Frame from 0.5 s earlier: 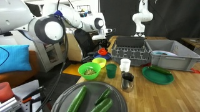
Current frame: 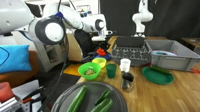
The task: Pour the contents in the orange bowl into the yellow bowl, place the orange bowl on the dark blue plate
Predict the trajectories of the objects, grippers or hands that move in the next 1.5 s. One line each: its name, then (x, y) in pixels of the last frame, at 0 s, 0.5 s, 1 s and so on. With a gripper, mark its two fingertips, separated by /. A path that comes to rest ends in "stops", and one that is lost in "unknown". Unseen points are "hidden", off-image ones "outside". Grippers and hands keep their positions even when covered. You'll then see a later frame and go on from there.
gripper: (107, 53)/(105, 53) (109, 54)/(104, 54) (109, 47)/(102, 47) (107, 42)/(100, 43)

